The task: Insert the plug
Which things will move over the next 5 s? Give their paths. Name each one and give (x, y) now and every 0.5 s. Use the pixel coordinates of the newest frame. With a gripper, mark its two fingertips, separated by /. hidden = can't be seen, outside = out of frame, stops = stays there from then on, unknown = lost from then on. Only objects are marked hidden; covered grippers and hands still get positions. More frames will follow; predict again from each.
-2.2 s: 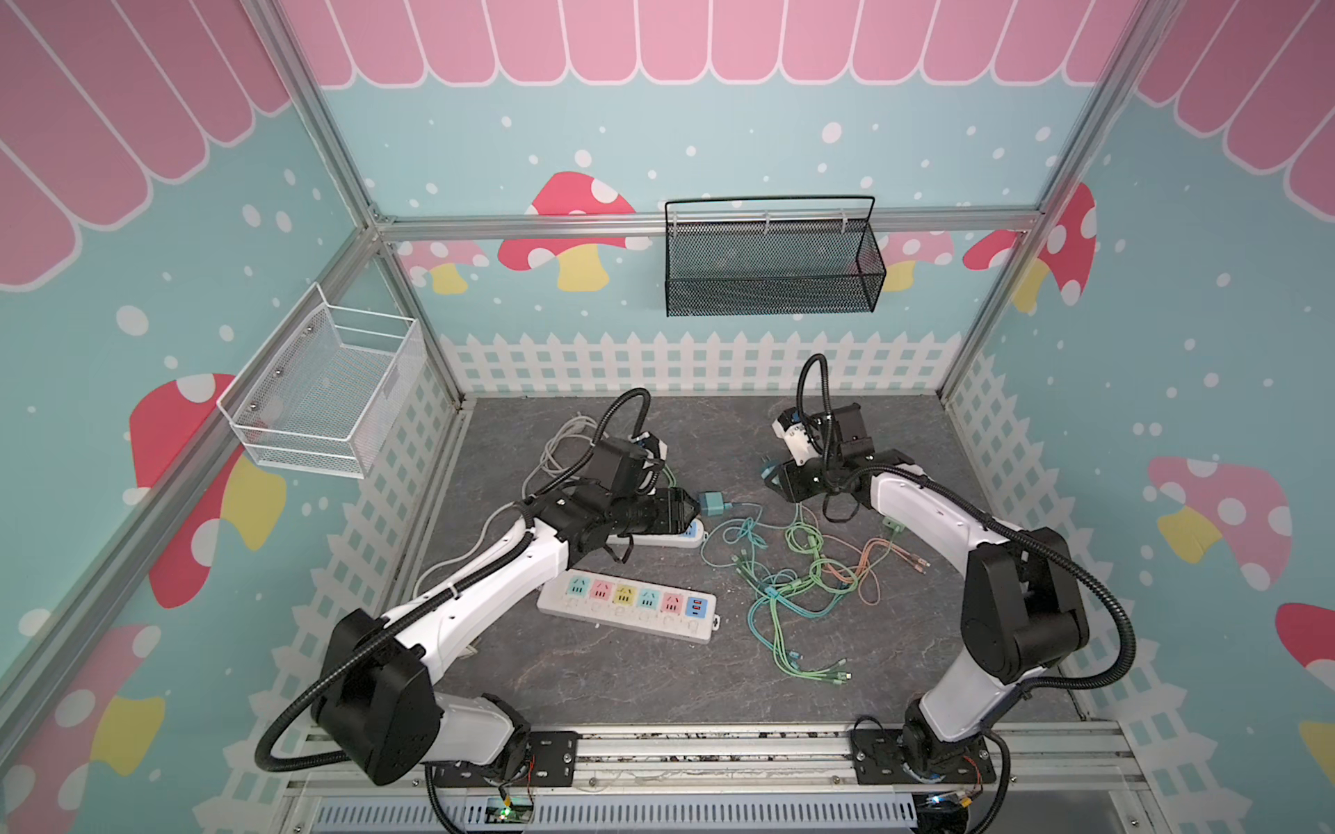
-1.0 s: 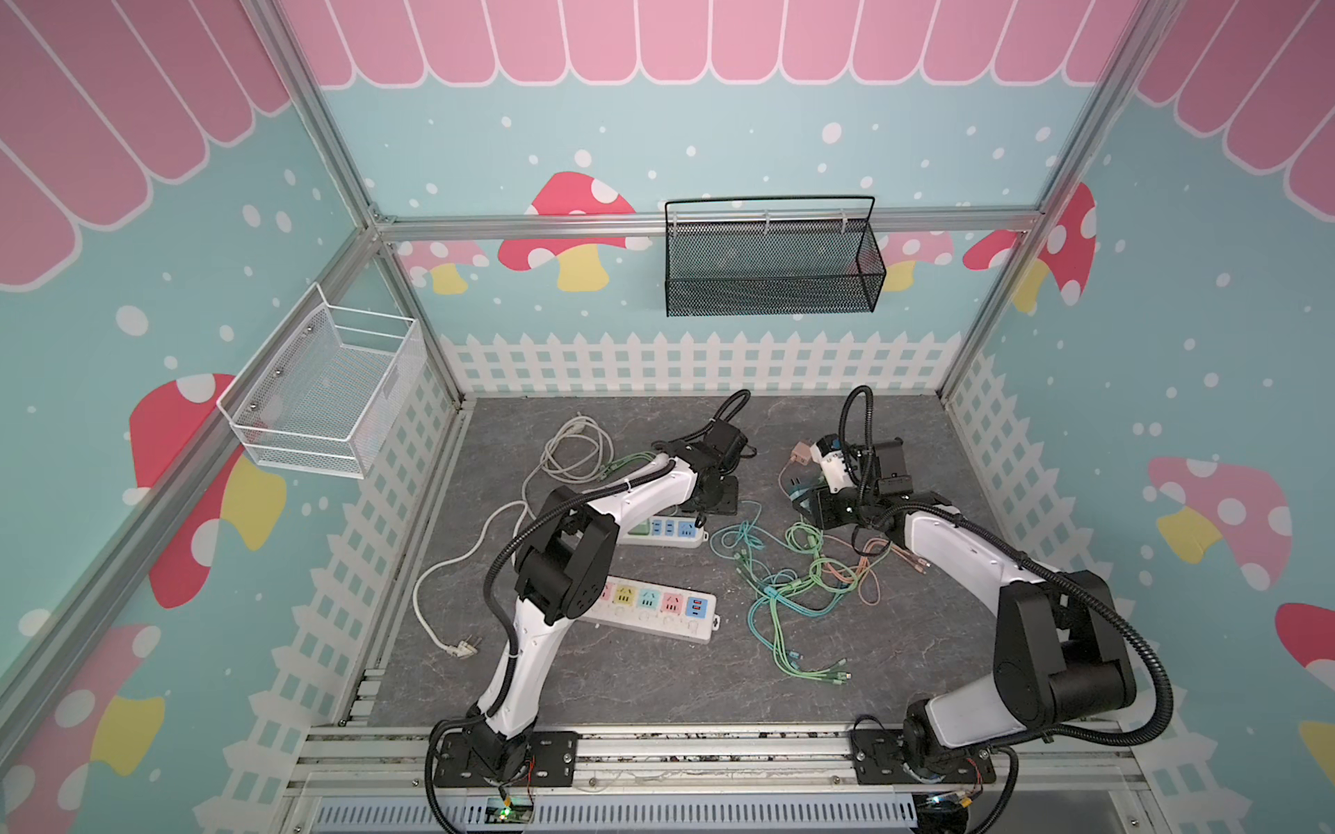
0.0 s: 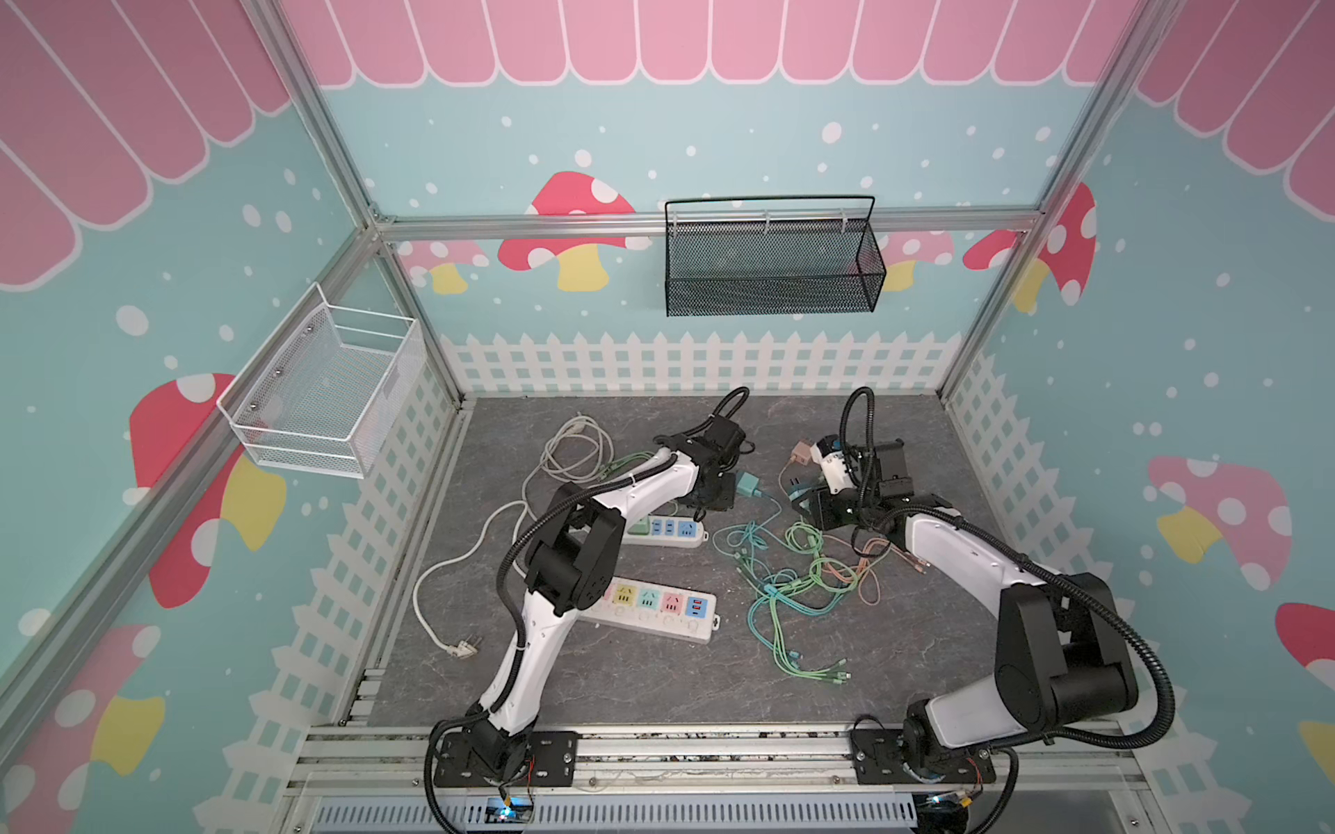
robot's left gripper: (706, 500)/(721, 501) (719, 486)/(751, 482) (734, 491)/(766, 475) (740, 483)/(764, 470) (739, 481)/(757, 475) (729, 490)/(761, 483) (736, 480)/(765, 468) (735, 477)/(757, 468) (715, 486)/(741, 483) stops

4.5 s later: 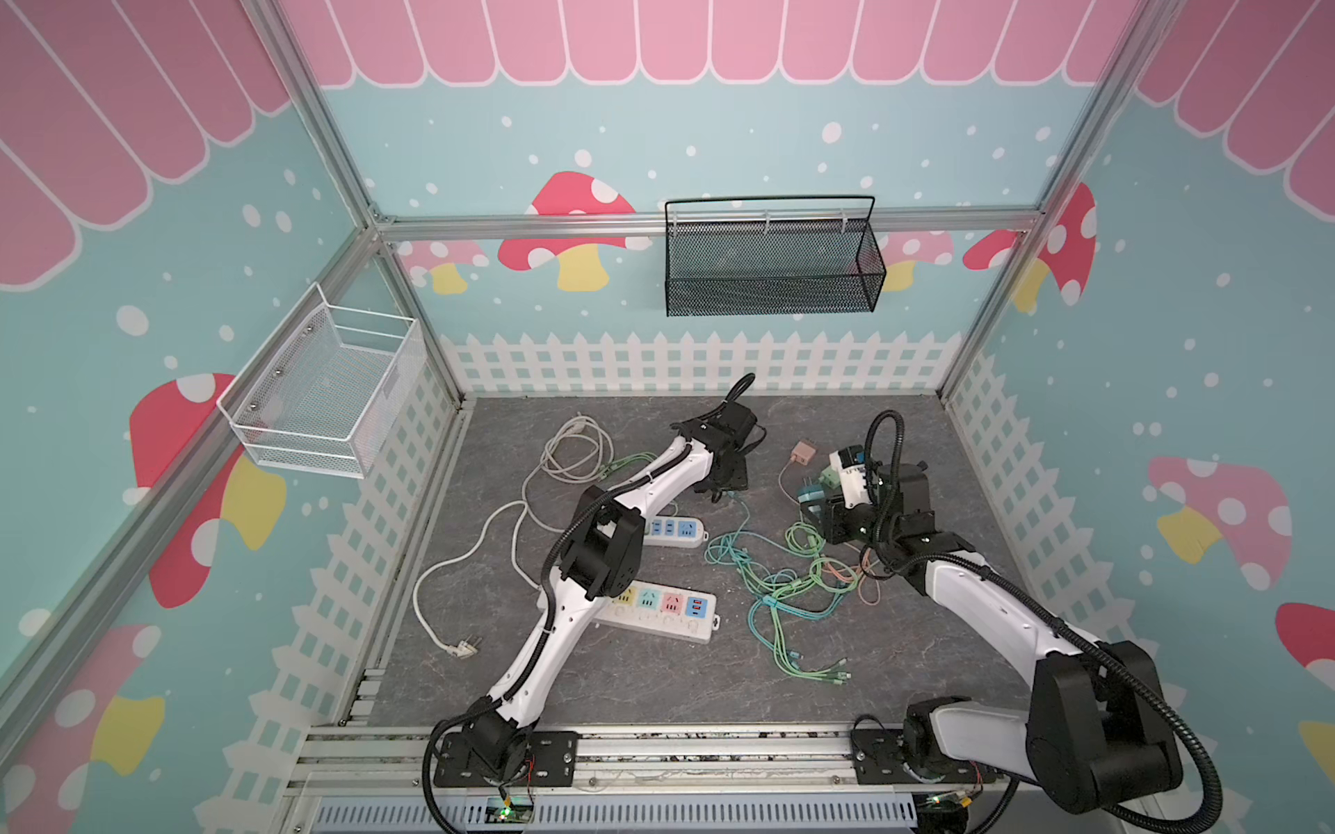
teal charger plug with cable: (814, 500) (814, 500) (814, 500) (812, 494) (811, 447) (816, 366) (818, 357) (825, 366) (794, 359) (803, 295) (838, 235)
teal charger plug with cable: hidden hidden hidden hidden (754, 443) (790, 474) (825, 512) (838, 546) stops
robot's left gripper: (710, 484)/(737, 482) (716, 486)/(731, 485) (726, 492)/(727, 492) (728, 475)/(729, 475) (736, 469)/(737, 469) (773, 502)/(774, 502) (814, 533)/(814, 534) (805, 528)/(830, 537) (700, 489)/(732, 491) (671, 507)/(703, 507) (709, 532)/(740, 537)
robot's right gripper: (804, 505)/(820, 502) (803, 506)/(819, 503) (803, 506)/(819, 503) (807, 504)/(824, 501) (805, 447)/(822, 445) (809, 367)/(826, 364) (811, 364)/(829, 360) (819, 374)/(837, 371) (789, 378)/(803, 370) (795, 313)/(808, 299) (832, 248)/(849, 230)

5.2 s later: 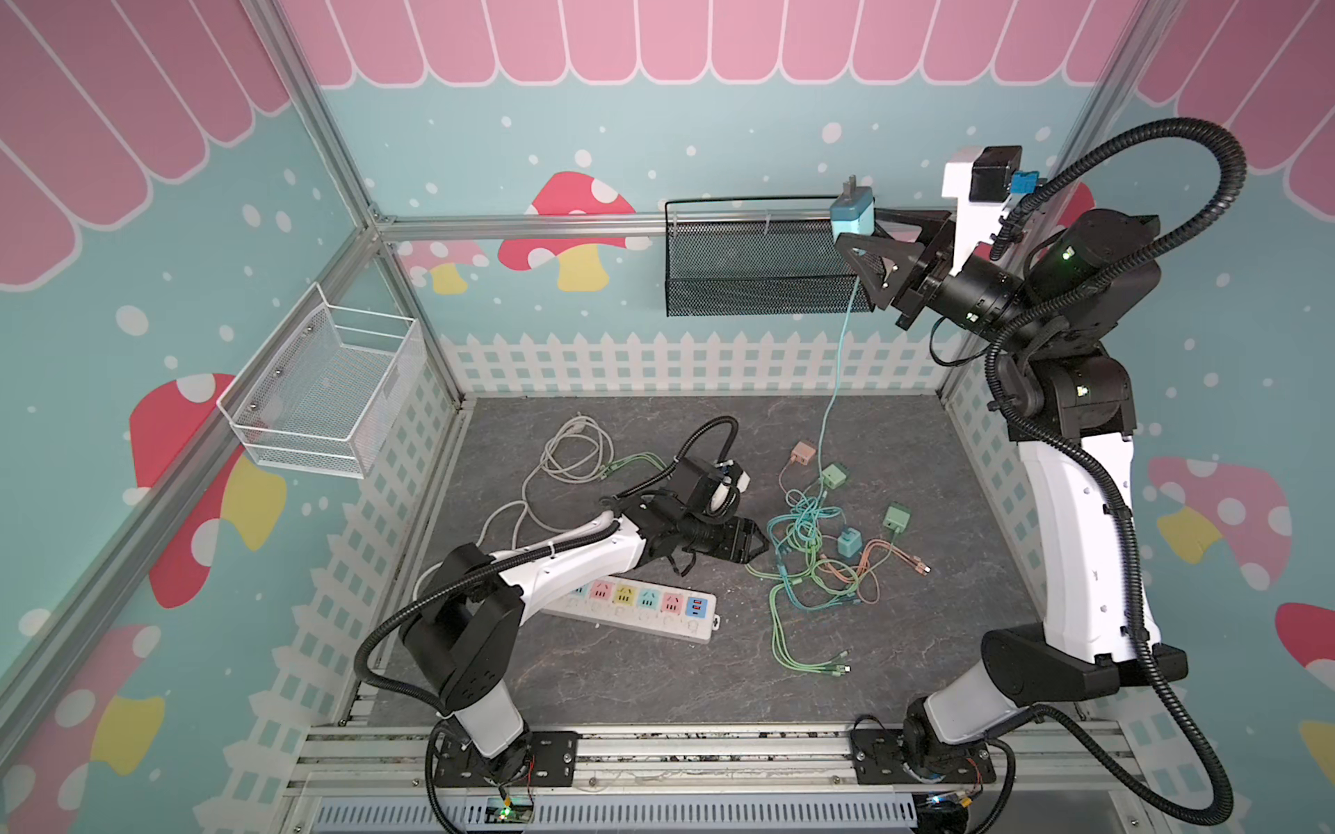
teal charger plug with cable: (853, 213) (854, 225) (855, 237) (882, 211) (926, 158) (917, 198) (907, 238) (802, 373) (715, 485) (706, 499) (701, 502)
robot's left gripper: (738, 539)/(767, 546) (776, 522)/(801, 530) (789, 507)/(796, 508) (796, 550)/(797, 550) (792, 561)/(793, 562) (773, 543)/(773, 543) (745, 523)/(775, 529) (675, 481)/(709, 482) (666, 498)/(694, 496) (673, 510)/(696, 506) (685, 511)/(695, 508)
robot's right gripper: (841, 237)/(858, 218) (833, 252)/(850, 235) (843, 256)/(861, 238) (848, 255)/(871, 243) (905, 179)/(938, 166) (965, 161)/(1006, 147) (891, 254)/(921, 238) (791, 413)/(805, 398) (713, 505)/(720, 486) (698, 517)/(704, 495) (694, 520)/(700, 498)

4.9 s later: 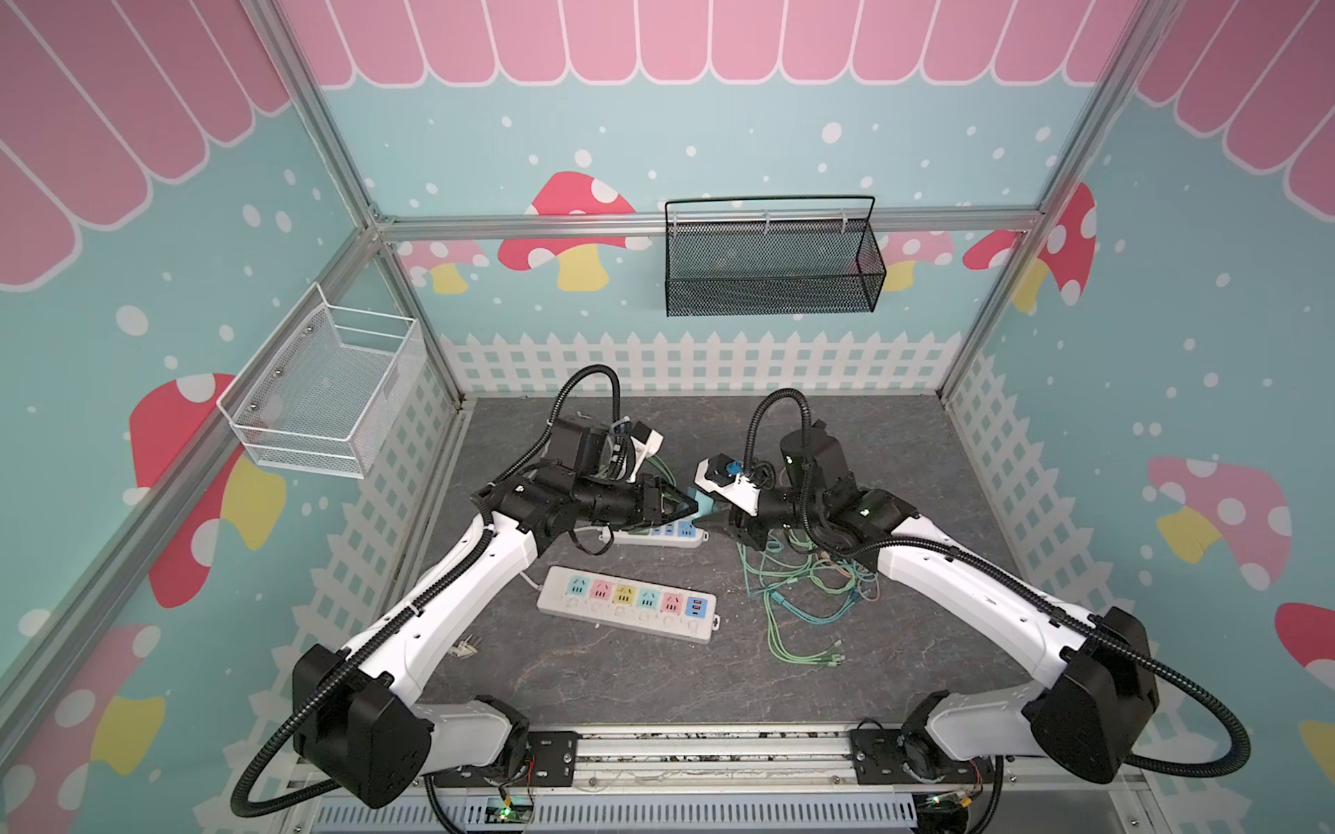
teal charger plug with cable: (701, 502) (703, 498) (693, 473) (684, 451) (677, 452) (671, 452) (663, 451) (655, 413) (644, 344) (632, 377) (667, 442)
robot's left gripper: (682, 512)/(695, 508) (687, 506)/(694, 503) (673, 471)/(679, 469) (676, 459)/(679, 460) (673, 459)/(674, 461) (666, 464)/(668, 467) (664, 464)/(666, 468) (631, 476)/(650, 481) (583, 515)/(610, 509) (572, 538)/(600, 529) (572, 546)/(595, 535)
robot's right gripper: (694, 520)/(700, 498) (694, 516)/(703, 488) (706, 496)/(731, 467) (708, 491)/(715, 480) (698, 462)/(694, 450) (681, 461)/(676, 451) (673, 463)/(671, 458) (658, 424)/(663, 418) (645, 334)/(653, 325) (635, 382)/(643, 377) (665, 448)/(675, 445)

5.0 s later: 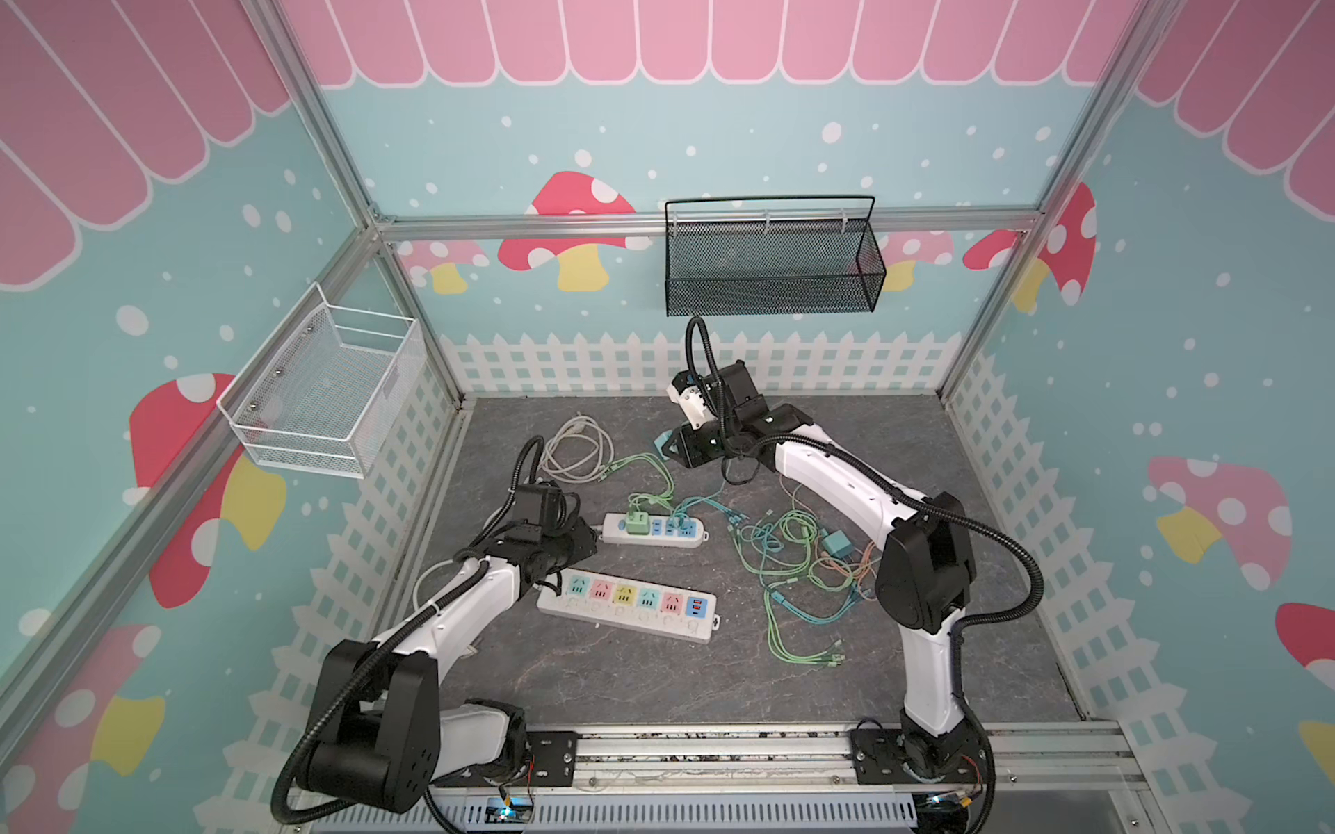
teal charger plug with cable: (667, 442) (690, 323) (674, 388) (681, 430) (688, 473) (689, 500) stops
robot's left gripper: (572, 546)/(595, 535) (581, 536)/(602, 526) (587, 538)/(607, 528) (592, 528)/(608, 520) (599, 524)/(610, 518) (606, 528)/(613, 524) (615, 536)/(622, 532) stops
robot's right gripper: (665, 448)/(675, 445) (687, 329)/(699, 325) (671, 390)/(681, 385) (677, 463)/(687, 460) (687, 487)/(698, 485) (691, 508)/(702, 505) stops

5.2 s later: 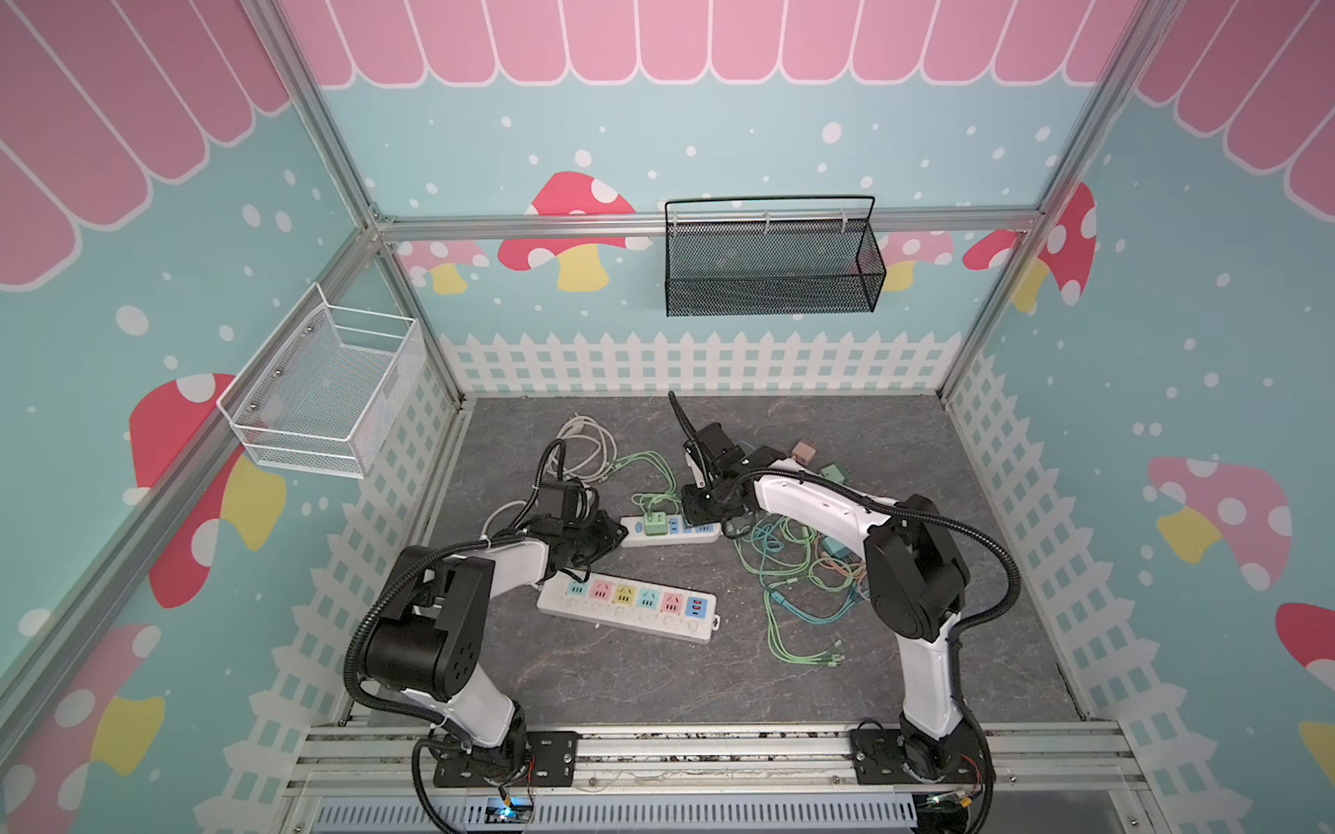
robot's right gripper: (688, 515)/(700, 513) (689, 515)/(701, 514) (690, 518)/(702, 517) (688, 515)/(700, 513) (686, 515)/(698, 512) (685, 515)/(697, 512) (685, 514)/(697, 511) (684, 515)/(696, 511) (686, 530)/(707, 523) (684, 550)/(712, 538) (667, 542)/(691, 527)

